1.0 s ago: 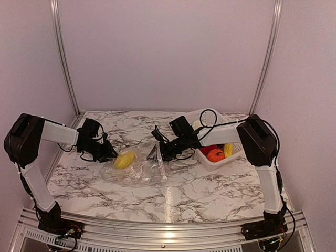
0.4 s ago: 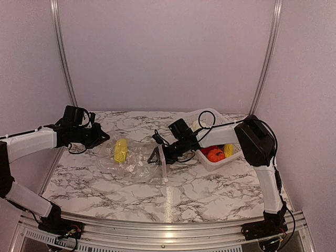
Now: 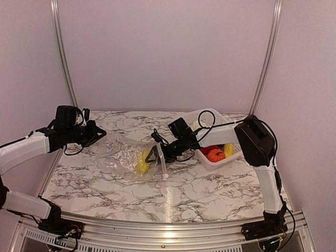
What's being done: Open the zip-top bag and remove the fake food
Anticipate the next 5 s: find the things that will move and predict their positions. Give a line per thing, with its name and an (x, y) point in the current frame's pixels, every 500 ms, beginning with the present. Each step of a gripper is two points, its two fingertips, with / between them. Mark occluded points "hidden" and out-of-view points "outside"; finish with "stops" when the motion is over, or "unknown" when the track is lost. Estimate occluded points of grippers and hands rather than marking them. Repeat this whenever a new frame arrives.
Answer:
clear zip-top bag: (130, 158) (129, 160) (124, 163) (122, 165) (122, 165) (125, 165) (132, 163) (132, 162) (131, 159) (130, 157) (130, 155)
yellow oval fake food: (143, 162) (144, 165) (139, 166) (136, 165) (136, 162) (141, 158) (155, 157) (165, 147) (189, 134) (214, 135) (223, 149)
robot's left gripper: (105, 133)/(105, 133) (107, 140)/(107, 140) (107, 143)/(107, 143) (107, 145)/(107, 145) (109, 147)/(109, 147) (107, 148)/(107, 148) (100, 150)/(100, 150) (98, 151)/(98, 151) (98, 147)/(98, 147) (98, 142)/(98, 142) (100, 141)/(100, 141)
robot's right gripper: (146, 161)/(156, 162) (143, 160)/(155, 158) (132, 165)/(145, 159) (135, 161)/(147, 155) (130, 165)/(144, 157) (143, 166)/(152, 160) (156, 160)/(163, 156) (160, 159)/(167, 156) (184, 133)/(191, 132) (218, 134)/(225, 136) (216, 144)/(229, 145)

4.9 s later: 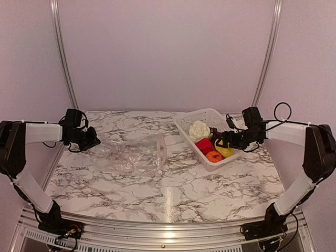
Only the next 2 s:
clear zip-top bag: (130, 155) (132, 152) (133, 149) stops
robot's left gripper: (99, 142)/(99, 142) (103, 134)/(103, 134) (102, 124)/(111, 121) (94, 97)/(111, 91) (93, 134)/(111, 129)
robot's right gripper: (216, 144)/(229, 145) (217, 133)/(230, 135) (217, 117)/(228, 121) (210, 100)/(219, 104) (194, 129)/(203, 129)

